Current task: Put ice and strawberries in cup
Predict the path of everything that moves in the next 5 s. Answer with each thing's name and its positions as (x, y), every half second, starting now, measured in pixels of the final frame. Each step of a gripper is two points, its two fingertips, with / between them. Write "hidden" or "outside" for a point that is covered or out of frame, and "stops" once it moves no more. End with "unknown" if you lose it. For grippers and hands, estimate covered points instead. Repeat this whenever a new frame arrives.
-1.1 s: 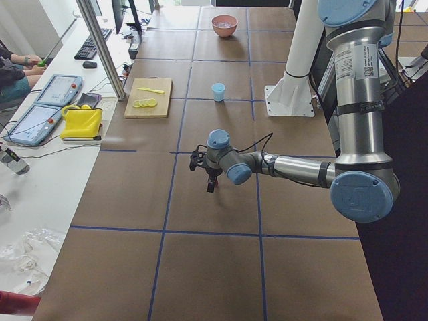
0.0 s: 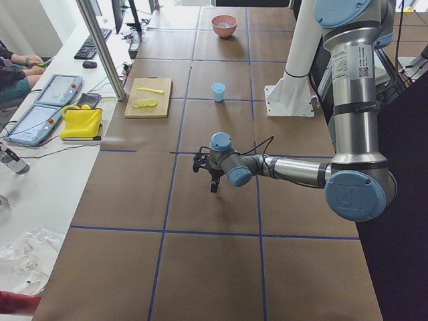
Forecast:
robot's left gripper: (214, 190)/(217, 175) (216, 187)/(217, 179) (217, 180)/(218, 175) (221, 164)/(222, 159) (216, 134)/(216, 130) (214, 104)/(215, 100) (215, 85)/(215, 81) (216, 81)/(215, 78) (218, 82)/(217, 78) (218, 84)/(217, 75) (219, 93)/(218, 82)

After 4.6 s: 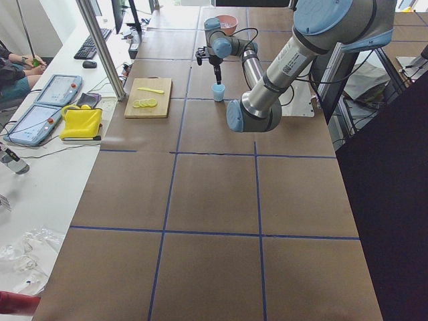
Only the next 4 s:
robot's left gripper: (219, 84)/(217, 74) (217, 98)/(219, 87) (202, 131)/(209, 119) (190, 171)/(201, 155) (186, 221)/(195, 199) (198, 245)/(204, 220) (190, 241)/(196, 216) stops

